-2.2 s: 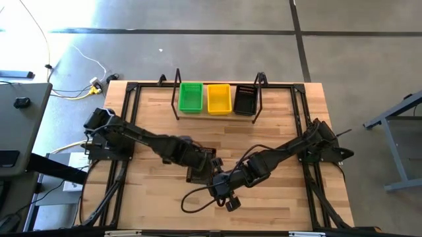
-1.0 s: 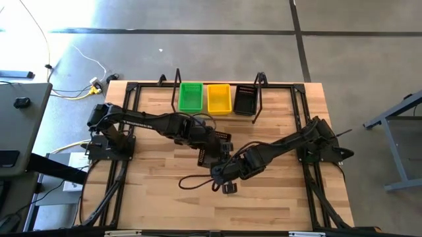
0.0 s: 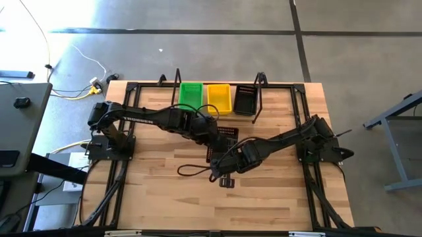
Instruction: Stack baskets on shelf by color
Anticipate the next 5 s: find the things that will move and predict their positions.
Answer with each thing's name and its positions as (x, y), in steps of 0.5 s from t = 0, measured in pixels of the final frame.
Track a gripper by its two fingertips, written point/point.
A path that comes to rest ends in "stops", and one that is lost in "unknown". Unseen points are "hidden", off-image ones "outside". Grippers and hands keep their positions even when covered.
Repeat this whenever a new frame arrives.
black plastic basket: (222, 145) (229, 149) (236, 148) (244, 122) (258, 86) (256, 77) (249, 83) (247, 90) (247, 93) (247, 97) (247, 100)
robot's left gripper: (212, 141)/(214, 142) (211, 137)/(215, 139) (209, 125)/(212, 128) (203, 112)/(205, 115) (200, 106)/(202, 110) stops
robot's right gripper: (220, 164)/(220, 164) (225, 165)/(225, 165) (232, 167)/(232, 167) (239, 146)/(239, 146) (254, 103)/(254, 103) (246, 96)/(246, 96) (243, 102)/(243, 102) (240, 106)/(240, 106) (243, 109)/(243, 109) stops

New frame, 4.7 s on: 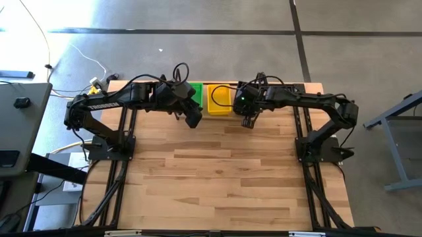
robot's left gripper: (199, 105)/(202, 109) (199, 105)/(202, 109) (199, 105)/(202, 109) (199, 105)/(202, 109) (199, 105)/(202, 109) (197, 98)/(200, 102) (189, 79)/(191, 83) (184, 72)/(186, 76) (180, 67)/(182, 71) stops
robot's right gripper: (242, 111)/(242, 111) (242, 111)/(242, 111) (242, 111)/(243, 106) (241, 111)/(243, 107) (241, 104)/(243, 99) (250, 87)/(253, 83) (266, 71)/(270, 70) (272, 77)/(276, 77) (270, 81)/(275, 82) (274, 80)/(278, 80) (267, 83)/(270, 84)

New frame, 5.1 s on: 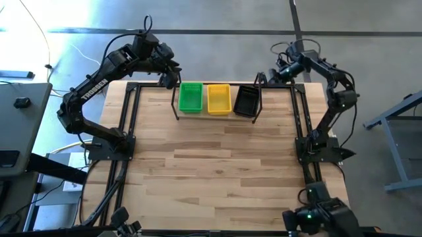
robot's left gripper: (179, 66)/(181, 70) (179, 66)/(181, 69) (179, 66)/(181, 69) (179, 66)/(181, 70) (179, 66)/(181, 70) (180, 74)/(182, 78) (184, 83)/(185, 87) (188, 91)/(188, 95) (199, 106)/(198, 110) (187, 123)/(186, 128) (164, 125)/(163, 129)
robot's right gripper: (266, 84)/(269, 85) (262, 91)/(265, 92) (262, 91)/(265, 92) (255, 91)/(258, 92) (260, 88)/(263, 89) (266, 78)/(270, 78) (246, 80)/(250, 79) (230, 95)/(232, 92) (234, 111)/(235, 107) (245, 124)/(245, 119) (249, 108)/(250, 102)

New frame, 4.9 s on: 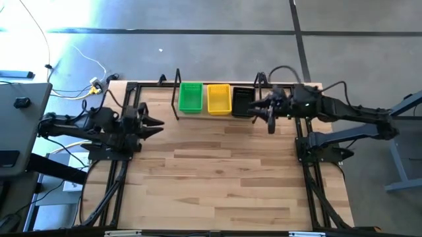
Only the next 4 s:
robot's left gripper: (165, 124)/(165, 129) (163, 131)/(163, 135) (168, 132)/(167, 136) (167, 125)/(167, 128) stops
robot's right gripper: (247, 111)/(248, 106) (267, 99)/(268, 94) (281, 108)/(281, 105) (273, 122)/(273, 122) (266, 129)/(266, 129) stops

